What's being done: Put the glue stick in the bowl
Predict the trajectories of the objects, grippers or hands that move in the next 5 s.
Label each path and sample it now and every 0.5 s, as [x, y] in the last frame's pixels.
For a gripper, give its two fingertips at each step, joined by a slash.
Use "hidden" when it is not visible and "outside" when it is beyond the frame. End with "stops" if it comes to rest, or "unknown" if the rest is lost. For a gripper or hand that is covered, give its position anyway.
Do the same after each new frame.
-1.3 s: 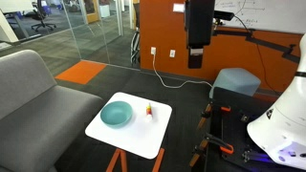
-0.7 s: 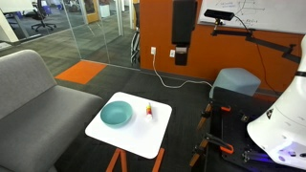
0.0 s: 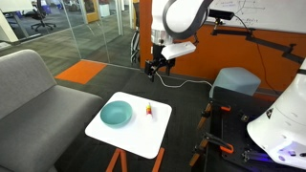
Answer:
glue stick: [149, 111] [149, 111] [149, 111] [149, 111] [149, 111] [148, 109] [143, 105] [134, 100] [127, 99] [122, 103] [118, 108]
gripper: [166, 75]/[152, 81] [167, 86]/[151, 91] [168, 89]/[152, 93] [163, 104]/[148, 106] [157, 109]/[144, 110] [151, 110]/[145, 111] [147, 98]/[143, 98] [137, 91]/[131, 91] [129, 95]/[124, 96] [125, 99]/[119, 101] [120, 99]/[112, 102]

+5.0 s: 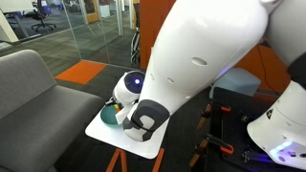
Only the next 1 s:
glue stick: [118, 108] [117, 119] [117, 119]
gripper: [120, 99]/[112, 102] [125, 96]/[110, 102] [131, 96]/[114, 100]

